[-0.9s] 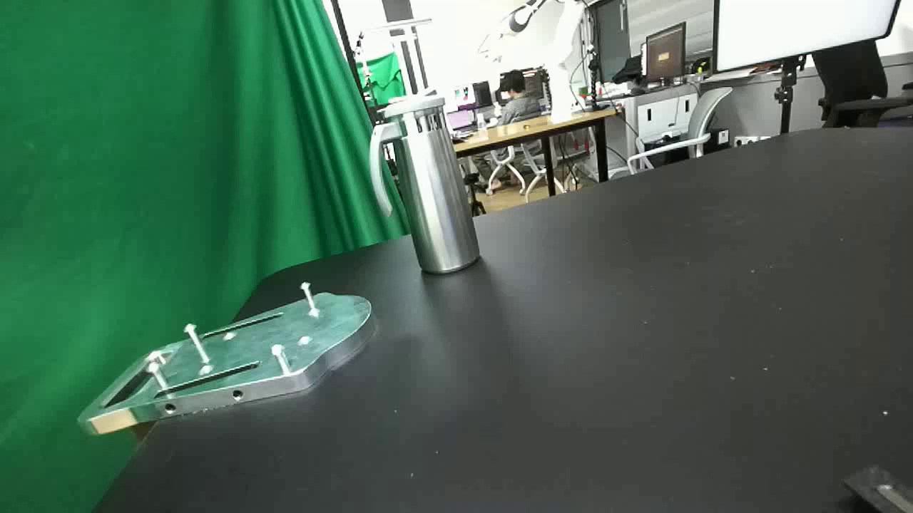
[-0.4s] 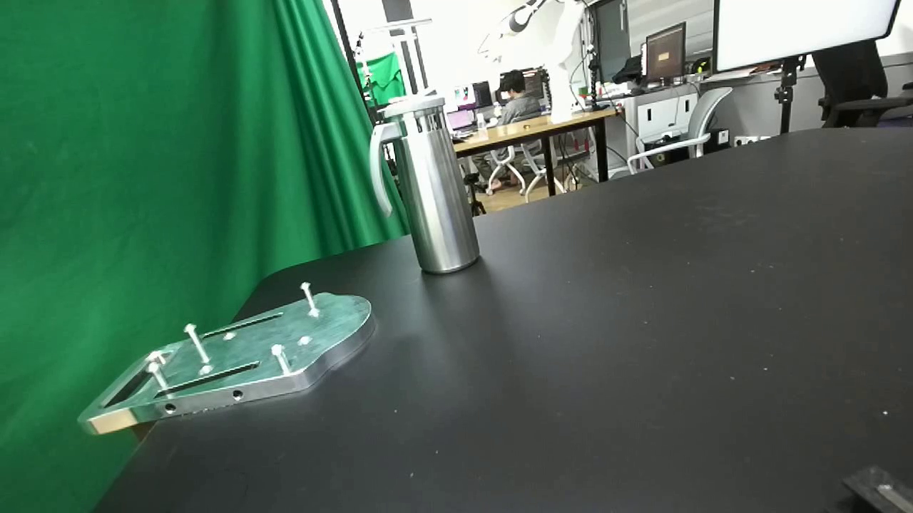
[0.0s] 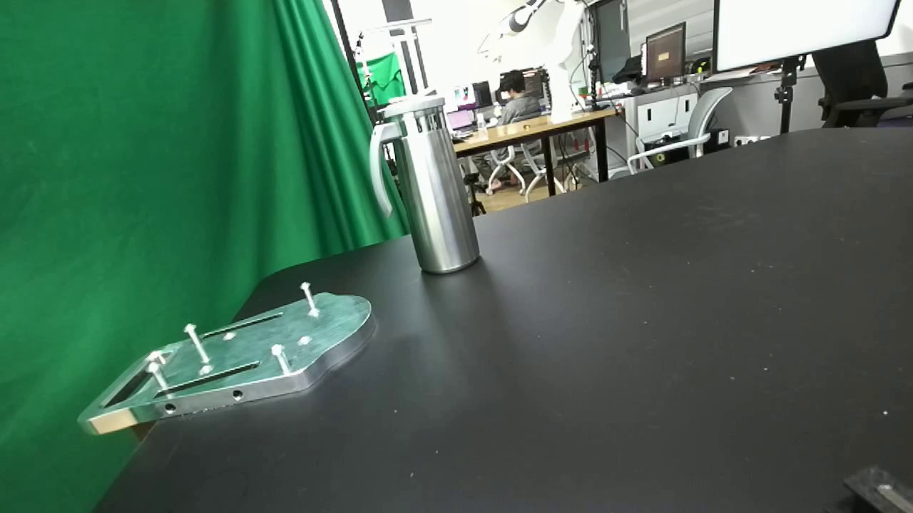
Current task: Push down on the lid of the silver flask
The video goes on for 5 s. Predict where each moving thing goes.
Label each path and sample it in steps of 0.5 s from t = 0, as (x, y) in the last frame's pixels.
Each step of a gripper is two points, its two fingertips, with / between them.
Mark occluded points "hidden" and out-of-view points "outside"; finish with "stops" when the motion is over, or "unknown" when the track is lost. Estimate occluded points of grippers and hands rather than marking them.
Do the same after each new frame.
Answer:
black robot gripper: outside outside outside outside outside (445, 26)/(452, 25) (440, 55)/(446, 53) (435, 81)/(441, 79) (434, 93)/(439, 91) (422, 82)/(431, 80) (418, 24)/(456, 14)

